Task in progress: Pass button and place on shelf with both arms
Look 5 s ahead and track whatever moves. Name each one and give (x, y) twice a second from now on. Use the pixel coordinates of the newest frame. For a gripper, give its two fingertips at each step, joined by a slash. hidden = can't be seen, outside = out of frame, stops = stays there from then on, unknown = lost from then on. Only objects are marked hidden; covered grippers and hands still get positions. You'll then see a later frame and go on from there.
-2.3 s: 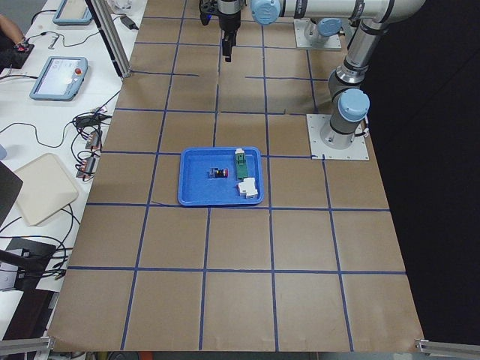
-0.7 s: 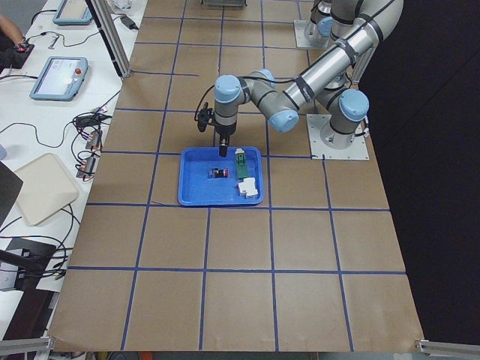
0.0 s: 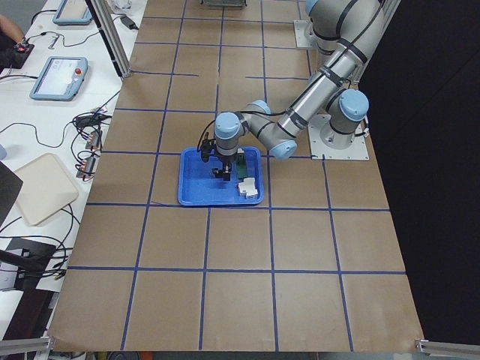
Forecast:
red and black push button: (218, 173) (217, 172) (217, 171) (214, 163) (201, 117) (196, 74) (199, 45) hidden hidden hidden hidden
robot's left gripper: (228, 179)/(228, 160) (228, 181)/(228, 164) (228, 178)/(228, 170) (221, 174)/(222, 166) (201, 134)/(207, 128) (195, 80)/(203, 76) (202, 45)/(210, 43) (211, 21)/(220, 21) (219, 1)/(228, 2) outside outside

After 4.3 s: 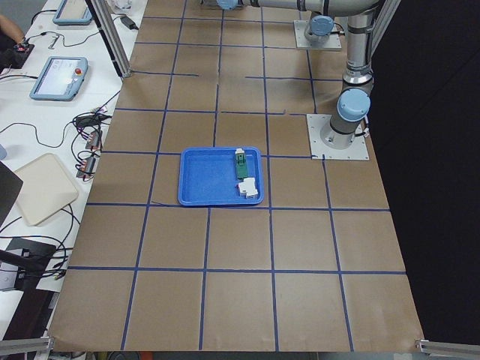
robot's left gripper: outside outside outside outside outside outside outside (206, 3)/(226, 2) (202, 28)/(218, 21) (207, 49)/(218, 38) (217, 58)/(226, 45)

